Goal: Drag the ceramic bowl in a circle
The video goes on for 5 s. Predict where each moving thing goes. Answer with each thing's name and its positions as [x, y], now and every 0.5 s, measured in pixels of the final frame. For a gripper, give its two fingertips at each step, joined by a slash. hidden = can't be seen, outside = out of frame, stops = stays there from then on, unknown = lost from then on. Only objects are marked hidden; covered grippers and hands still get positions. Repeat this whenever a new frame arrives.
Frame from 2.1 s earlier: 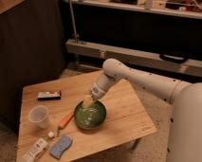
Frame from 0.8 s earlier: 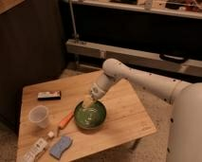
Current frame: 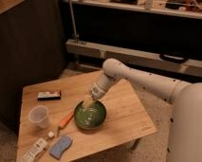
robot's right gripper: [82, 108]/[85, 105] [94, 100]/[98, 98] [105, 97]/[108, 95] [99, 103]/[110, 96] [96, 105]/[109, 98] [94, 106]/[107, 98] [95, 107]/[104, 102] [94, 107]/[102, 103] [94, 109]/[102, 105] [98, 104]/[99, 103] [103, 101]/[104, 101]

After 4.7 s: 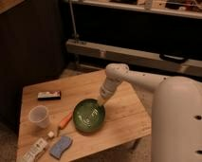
green ceramic bowl: [89, 116] [95, 111] [107, 118] [99, 129] [87, 127] [85, 115] [96, 113] [111, 122] [116, 137] [104, 139] [93, 128]
orange toy carrot: [66, 121] [66, 121] [66, 121] [66, 121] [66, 121] [65, 120] [65, 120] [65, 120] [65, 120] [65, 120] [61, 117]
robot's right gripper: [99, 104]/[100, 103] [108, 102]/[109, 102] [119, 111]/[120, 111] [110, 122]/[111, 122] [93, 113]/[94, 112] [95, 101]/[96, 100] [110, 104]/[111, 103] [126, 118]/[127, 117] [128, 128]/[129, 127] [111, 125]/[111, 124] [90, 117]/[91, 116]

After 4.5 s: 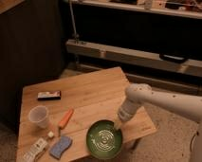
green ceramic bowl: [104, 139] [93, 128] [81, 117] [74, 109] [89, 111] [104, 117] [116, 130] [116, 139] [99, 137] [82, 129] [83, 119]
orange toy carrot: [65, 120] [61, 117] [57, 114] [53, 112] stops
robot's right gripper: [111, 125]/[111, 124] [90, 117]/[91, 116] [80, 102]/[81, 101] [84, 97]/[85, 96] [102, 102]/[103, 102] [119, 110]/[120, 110] [132, 125]/[133, 125] [128, 128]/[129, 128] [107, 123]/[108, 122] [88, 112]/[89, 111] [87, 95]/[87, 95]

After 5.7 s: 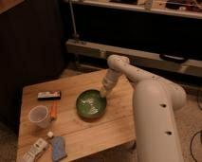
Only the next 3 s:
green ceramic bowl: [91, 104] [107, 112] [115, 127] [105, 132] [93, 123] [81, 114] [74, 108]
robot's right gripper: [106, 97]/[107, 97] [124, 106]/[124, 105] [127, 119]/[128, 119] [110, 121]/[111, 121] [89, 118]/[90, 117] [80, 102]/[80, 101] [91, 92]/[92, 92]

